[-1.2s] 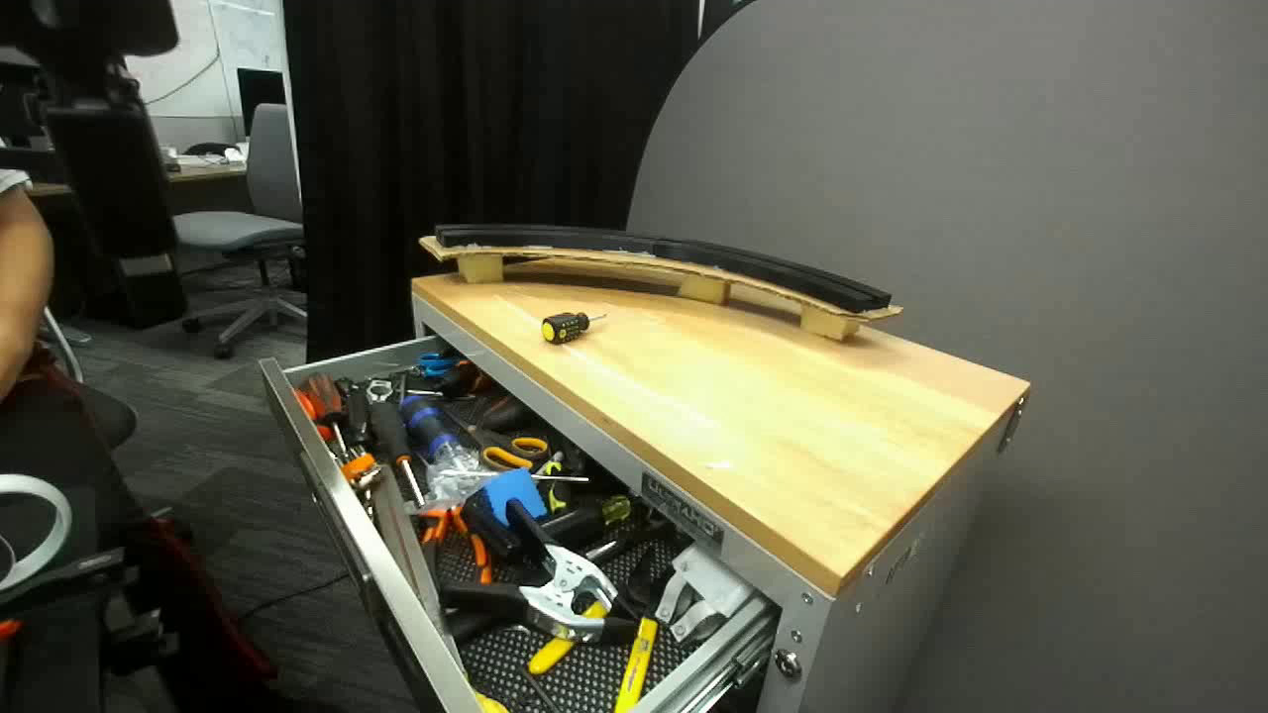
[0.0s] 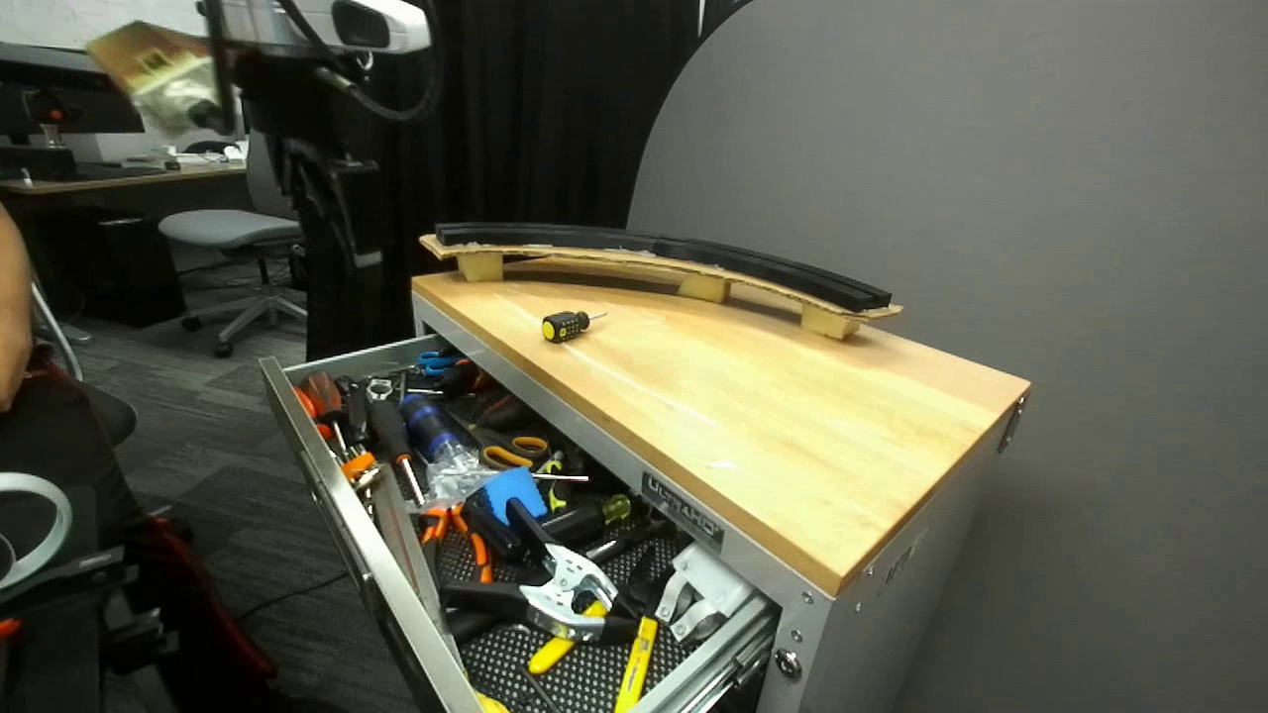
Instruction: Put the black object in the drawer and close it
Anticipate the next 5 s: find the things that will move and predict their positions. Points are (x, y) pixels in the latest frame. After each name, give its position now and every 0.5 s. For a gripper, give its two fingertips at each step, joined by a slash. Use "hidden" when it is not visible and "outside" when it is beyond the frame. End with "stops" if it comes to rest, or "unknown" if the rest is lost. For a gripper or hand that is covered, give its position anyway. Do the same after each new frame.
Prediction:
black and yellow stubby screwdriver: (569, 327) (569, 327) (569, 327) (568, 327) (567, 329) (517, 376) (483, 408) hidden (406, 471) (420, 464) (491, 430)
metal tool drawer: (503, 531) (503, 531) (503, 531) (503, 531) (503, 531) (503, 531) (503, 531) (499, 532) (494, 535) (508, 535) (573, 535)
gripper: (367, 291)/(321, 256) (504, 282)/(463, 257) (605, 298)/(565, 283) (587, 336)/(554, 320) (580, 337)/(566, 330) (559, 355)/(544, 348) (449, 487)/(437, 472) (377, 540)/(354, 487) (259, 561)/(250, 490) (321, 581)/(322, 550) (436, 505)/(436, 504)

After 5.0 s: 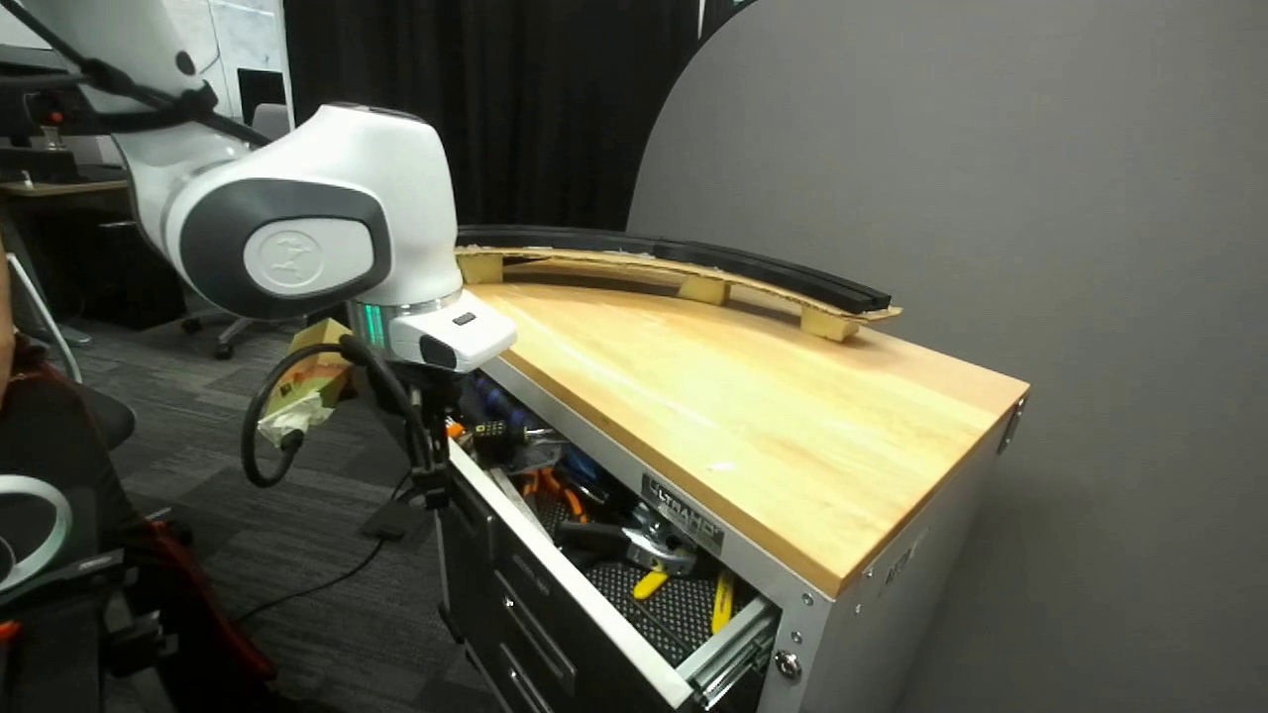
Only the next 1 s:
gripper: (436, 505)/(436, 504) (498, 462)/(498, 461) (509, 445)/(509, 445)

